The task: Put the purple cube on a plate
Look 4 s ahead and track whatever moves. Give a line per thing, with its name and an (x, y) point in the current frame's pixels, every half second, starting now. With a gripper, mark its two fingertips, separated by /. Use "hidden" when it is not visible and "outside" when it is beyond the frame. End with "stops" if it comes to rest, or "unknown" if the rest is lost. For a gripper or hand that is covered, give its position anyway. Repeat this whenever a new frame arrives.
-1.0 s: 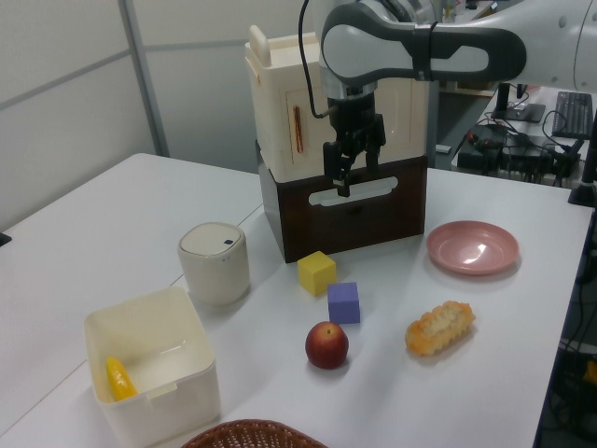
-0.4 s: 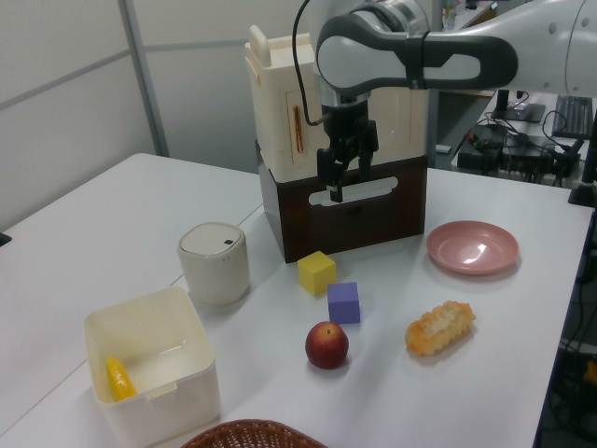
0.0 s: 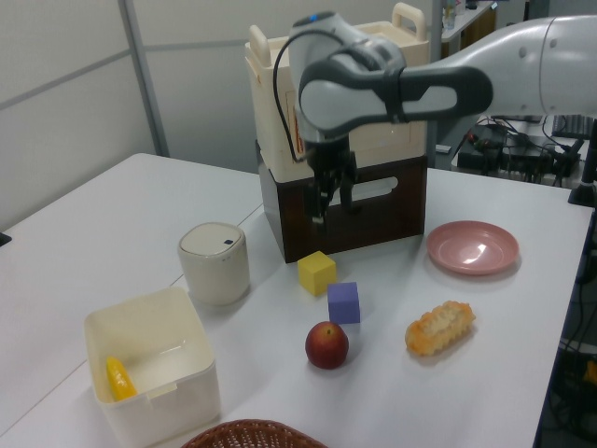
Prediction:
purple cube: (343, 303) (343, 303) (343, 303) (344, 303) (375, 270) (424, 237) (469, 228) (486, 236) (487, 236)
gripper: (346, 208)/(323, 232) (352, 247)/(341, 274) (351, 280)/(347, 308) (342, 293)/(339, 318) (360, 275)/(357, 292) (425, 227)/(423, 242) (470, 208)/(470, 224) (454, 198)/(453, 219) (385, 196)/(369, 220)

